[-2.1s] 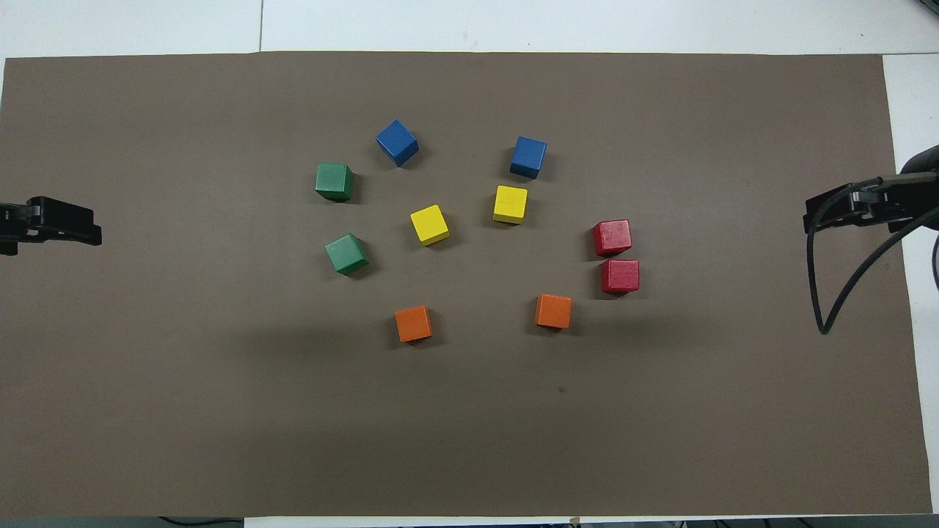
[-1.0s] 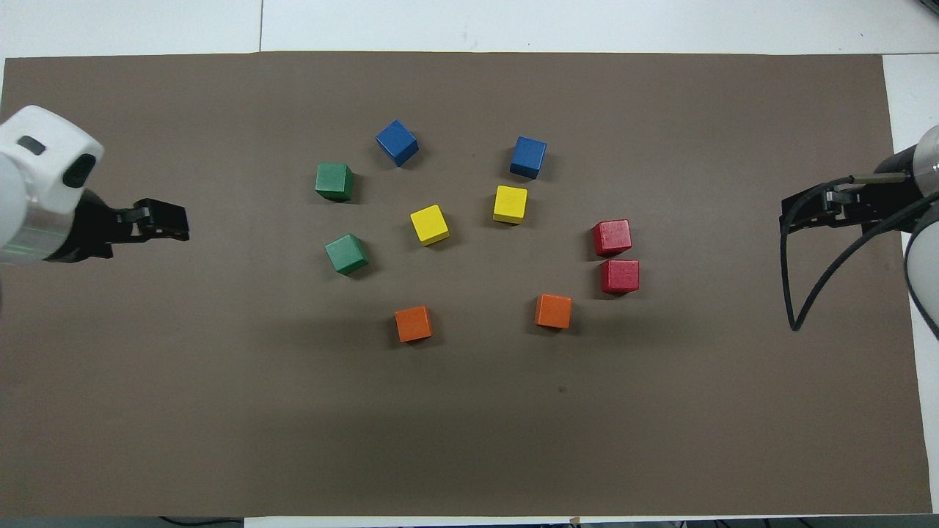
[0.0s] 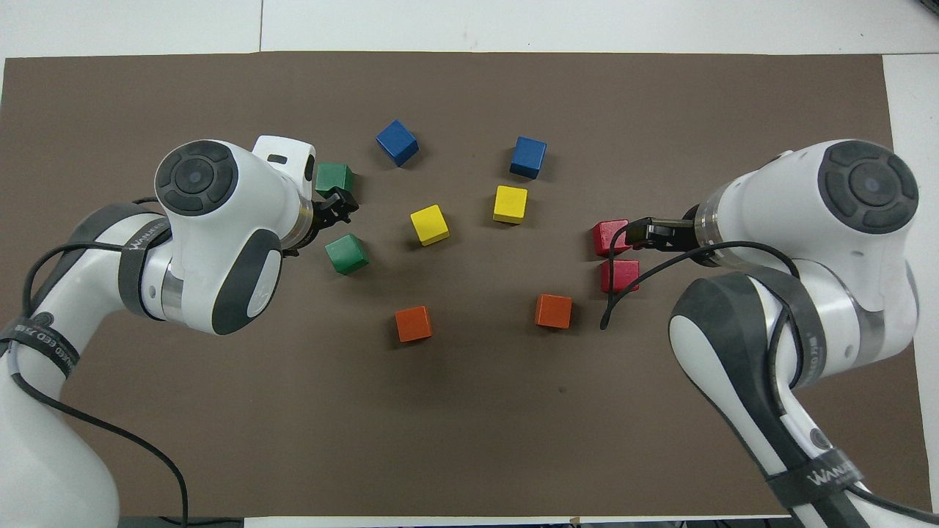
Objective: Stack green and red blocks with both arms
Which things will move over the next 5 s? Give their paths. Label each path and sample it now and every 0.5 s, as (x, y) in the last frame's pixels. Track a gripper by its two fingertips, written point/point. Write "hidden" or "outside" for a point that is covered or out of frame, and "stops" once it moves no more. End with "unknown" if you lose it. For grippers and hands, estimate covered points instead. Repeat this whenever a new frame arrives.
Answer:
green block: (346, 254) (346, 254) (346, 254) (348, 254) (319, 245) (233, 237) (126, 251) (117, 265) stops
red block: (621, 276) (621, 276) (621, 276) (621, 276) (621, 276) (621, 275) (623, 272) (683, 233) (746, 224) (760, 228) (754, 232)
robot's left gripper: (341, 214)/(295, 246) (361, 216)/(320, 249) (361, 225)/(322, 257) (361, 237)/(336, 259) (350, 231)/(328, 250) (220, 216)/(190, 228) (127, 245)/(95, 248) (132, 261)/(102, 263) (134, 265)/(104, 268) (135, 257)/(83, 261) (172, 197)/(118, 214)
robot's right gripper: (698, 250)/(637, 241) (668, 251)/(613, 241) (662, 260)/(610, 246) (659, 265)/(608, 251) (646, 272)/(596, 260) (644, 277)/(594, 267) (633, 275)/(605, 271) (701, 231)/(670, 232) (775, 220)/(744, 223) (771, 225)/(742, 229) (767, 230)/(738, 235)

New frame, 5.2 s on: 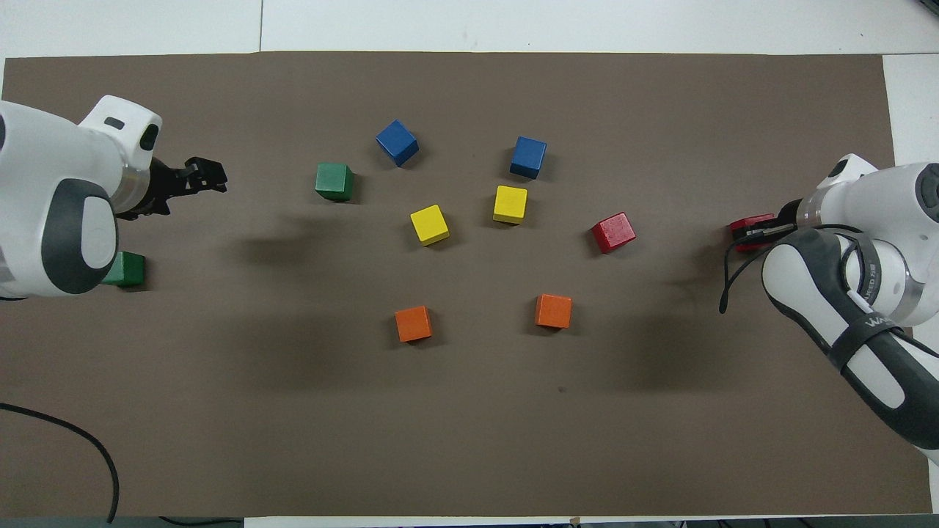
green block: (333, 182) (333, 182) (333, 182) (336, 183) (340, 183) (339, 185) (242, 181) (104, 231) (80, 264) (89, 268) (95, 268)
robot's left gripper: (214, 184)/(163, 206) (274, 155)/(222, 174) (338, 161)/(287, 168) (350, 166)/(300, 167) (354, 176)/(325, 176) (349, 178)/(320, 178) (252, 172)/(220, 174) (118, 229)/(84, 226) (98, 260)/(67, 257) (106, 265)/(75, 263) (113, 262)/(82, 260)
robot's right gripper: (766, 231)/(738, 235) (766, 234)/(738, 239) (774, 230)/(735, 236) (794, 208)/(739, 216) (694, 195)/(636, 200) (637, 217)/(582, 225) (639, 220)/(586, 230) stops

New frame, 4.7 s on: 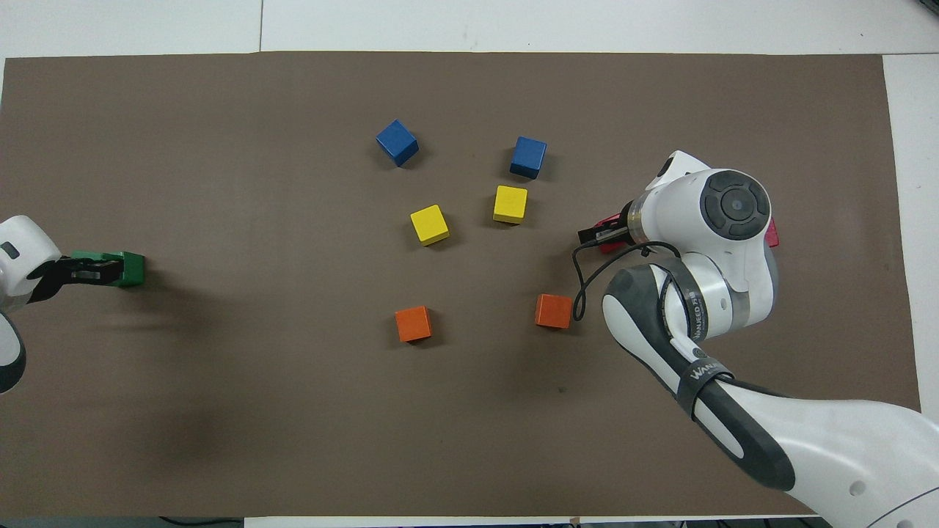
red block: (613, 232) (613, 232) (613, 232) (632, 229) (719, 208) (768, 211) (769, 219) (775, 225) stops
robot's left gripper: (113, 263)/(81, 261) (113, 260)/(82, 260) (118, 261)/(87, 262) (114, 261)/(83, 263) (114, 260)/(82, 262) (120, 259)/(66, 262) (104, 243)/(48, 244) (59, 239)/outside (49, 263)/outside (71, 261)/(1, 266) (116, 245)/(44, 250)
robot's right gripper: (641, 220)/(592, 233) (636, 221)/(588, 234) (627, 226)/(594, 235) (643, 225)/(615, 231) (730, 202)/(699, 208) (782, 212)/(751, 214) (782, 220)/(751, 222) (786, 221)/(755, 224) (783, 225)/(752, 227) stops

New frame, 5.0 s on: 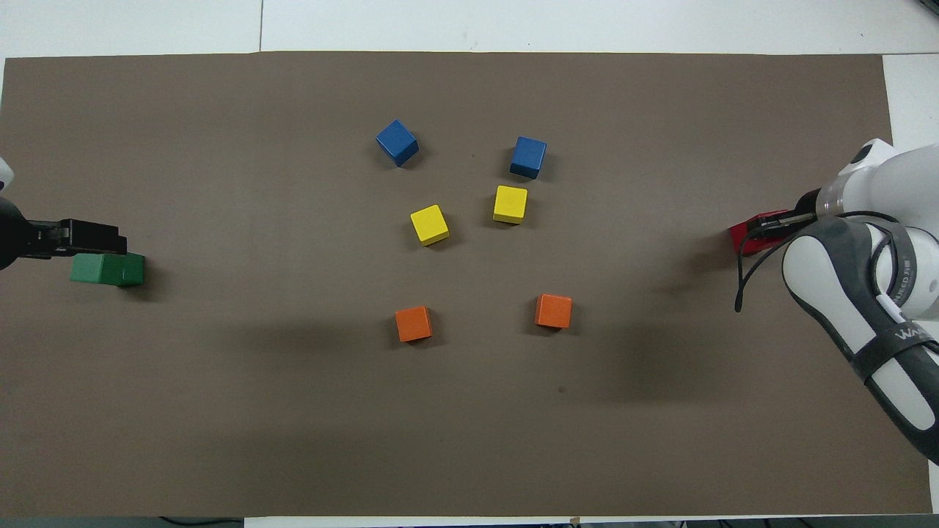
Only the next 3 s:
robot's left gripper: (116, 244)/(45, 250) (115, 237)/(44, 242) (117, 232)/(45, 238) (94, 239)/(17, 243) (90, 236)/(12, 241) stops
robot's right gripper: (783, 226)/(752, 231) (783, 224)/(752, 228) (783, 224)/(752, 228) (784, 224)/(754, 229) (791, 224)/(752, 229) (804, 215)/(750, 224) (830, 237)/(761, 246)

